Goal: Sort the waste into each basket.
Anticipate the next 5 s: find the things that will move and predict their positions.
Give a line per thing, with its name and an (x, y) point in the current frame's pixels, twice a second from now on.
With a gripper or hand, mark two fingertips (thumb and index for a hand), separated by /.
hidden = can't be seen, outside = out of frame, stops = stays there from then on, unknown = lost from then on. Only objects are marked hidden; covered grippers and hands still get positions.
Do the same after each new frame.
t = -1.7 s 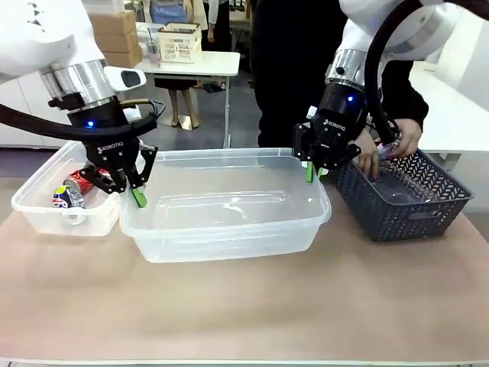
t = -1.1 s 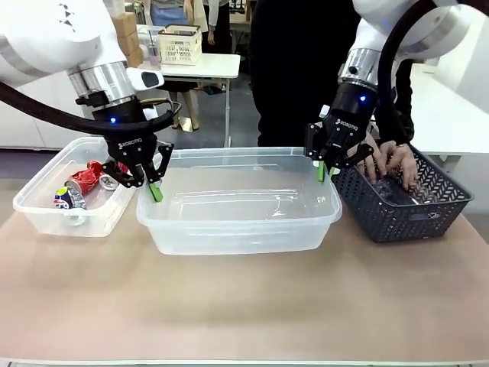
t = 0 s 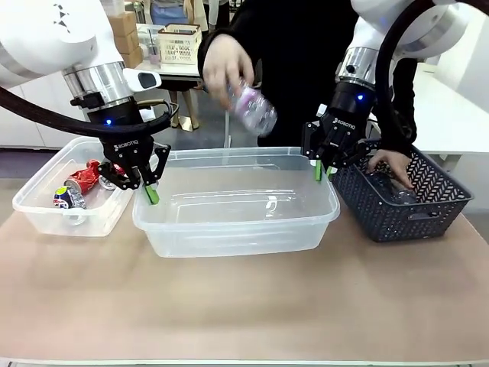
plastic bottle with blue cap and pink label: (248, 106) (221, 162) (207, 204) (214, 225) (219, 237) (217, 238) (216, 239) (215, 239) (213, 239) (213, 239) (211, 235)
large clear plastic bottle: (393, 190) (390, 131) (359, 94) (288, 89) (235, 139) (227, 178) (223, 201) stops
small clear plastic bottle: (400, 201) (400, 201) (400, 201) (400, 201) (398, 197) (361, 126) (331, 102) (312, 150) (293, 198) (289, 207) (286, 204)
hand on the left: (249, 85)/(238, 96) (263, 87)/(254, 100) (262, 82)/(265, 101) (238, 64)/(265, 99) (247, 135)/(230, 146) (297, 92)/(291, 120) (313, 73)/(314, 106) (277, 89)/(280, 111) (241, 105)/(245, 115) (180, 119)/(193, 128) (178, 114)/(194, 138)
hand on the right: (369, 171)/(411, 187) (390, 127)/(402, 143) (399, 120)/(402, 134) (391, 166)/(413, 178) (382, 196)/(416, 204) (365, 124)/(380, 138) (345, 87)/(348, 104) (321, 104)/(323, 119) (296, 121)/(298, 134) (257, 125)/(255, 133) (271, 121)/(273, 143)

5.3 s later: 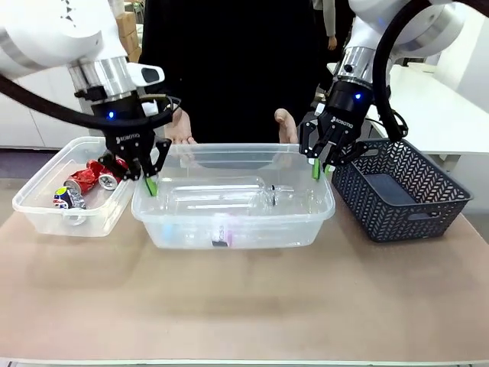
large clear plastic bin: (233, 196) (232, 183) (231, 170) (230, 157) (230, 157) (232, 159) (231, 160) (229, 160) (229, 162) (228, 161) (228, 151)
plastic bottle with blue cap and pink label: (209, 232) (209, 215) (208, 198) (207, 180) (208, 182) (209, 185) (208, 186) (207, 187) (207, 188) (206, 187) (206, 175)
large clear plastic bottle: (222, 196) (221, 182) (220, 167) (219, 152) (221, 153) (226, 155) (226, 156) (225, 157) (225, 159) (222, 162) (222, 151)
small clear plastic bottle: (285, 203) (281, 187) (276, 172) (272, 156) (272, 157) (273, 161) (272, 162) (271, 163) (271, 165) (271, 163) (270, 151)
hand on the left: (177, 112)/(196, 144) (177, 113)/(191, 145) (177, 115)/(186, 145) (177, 116)/(182, 145) (178, 117)/(183, 145) (180, 117)/(187, 145) (179, 117)/(188, 145) (178, 117)/(187, 146) (178, 118)/(187, 147) (176, 120)/(188, 149) (179, 108)/(187, 143)
hand on the right: (279, 119)/(284, 149) (279, 117)/(280, 149) (279, 116)/(276, 149) (279, 115)/(272, 149) (279, 115)/(272, 149) (280, 117)/(273, 150) (280, 118)/(273, 151) (279, 118)/(272, 151) (279, 119)/(272, 153) (279, 121)/(272, 154) (284, 113)/(277, 146)
robot's left gripper: (155, 194)/(153, 194) (159, 152)/(157, 153) (164, 155)/(162, 155) (164, 156)/(163, 157) (169, 153)/(157, 157) (175, 145)/(152, 151) (172, 137)/(134, 148) (173, 138)/(136, 150) (173, 138)/(136, 150) (159, 142)/(117, 152) (152, 222)/(104, 220)
robot's right gripper: (317, 182)/(313, 180) (304, 149)/(300, 148) (302, 146)/(298, 145) (300, 146)/(297, 144) (314, 148)/(286, 136) (321, 139)/(289, 126) (318, 138)/(286, 125) (317, 140)/(286, 128) (317, 140)/(286, 128) (352, 130)/(319, 119) (416, 203)/(377, 207)

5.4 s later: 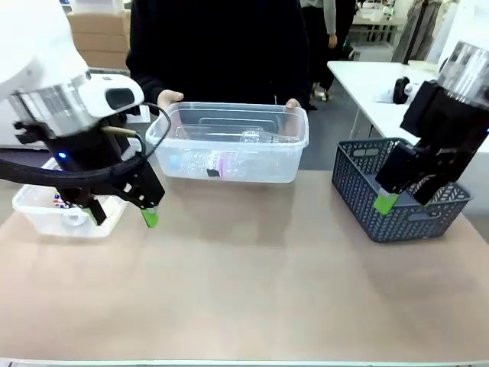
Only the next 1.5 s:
large clear plastic bin: (228, 142) (201, 163) (181, 181) (170, 191)
plastic bottle with blue cap and pink label: (206, 163) (191, 162) (173, 174) (162, 183)
large clear plastic bottle: (223, 139) (217, 153) (201, 171) (190, 183)
small clear plastic bottle: (268, 141) (227, 163) (207, 181) (198, 191)
hand on the left: (183, 96)/(186, 136) (190, 120)/(198, 141) (184, 135)/(189, 150) (178, 142)/(180, 157)
hand on the right: (289, 106)/(281, 138) (243, 146)/(247, 175) (243, 151)/(243, 169) (251, 149)/(245, 160)
robot's left gripper: (153, 225)/(105, 222) (146, 165)/(117, 182) (50, 90)/(66, 136) (11, 117)/(37, 163)
robot's right gripper: (419, 205)/(380, 210) (407, 207)/(391, 186) outside outside

